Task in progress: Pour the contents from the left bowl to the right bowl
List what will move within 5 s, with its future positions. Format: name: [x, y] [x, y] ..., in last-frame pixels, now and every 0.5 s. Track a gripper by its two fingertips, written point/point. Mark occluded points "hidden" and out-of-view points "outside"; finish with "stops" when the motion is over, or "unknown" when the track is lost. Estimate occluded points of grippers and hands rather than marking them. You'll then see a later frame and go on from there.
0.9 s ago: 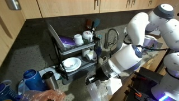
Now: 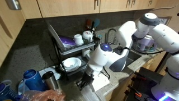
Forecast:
clear plastic bowl: [91, 94] [93, 97] [95, 98] [97, 99] [96, 99] [95, 99] [93, 98] [91, 98] [90, 98] [90, 98] [89, 98]
gripper: [80, 90]/[80, 90] [83, 92]/[82, 92] [87, 92]/[87, 92] [89, 93]/[88, 94] [87, 93]/[86, 93] [86, 93]/[86, 93] [84, 93]/[84, 93] [83, 93]/[83, 94] [83, 93]/[81, 95] [84, 90]/[76, 96] [82, 89]/[72, 96]

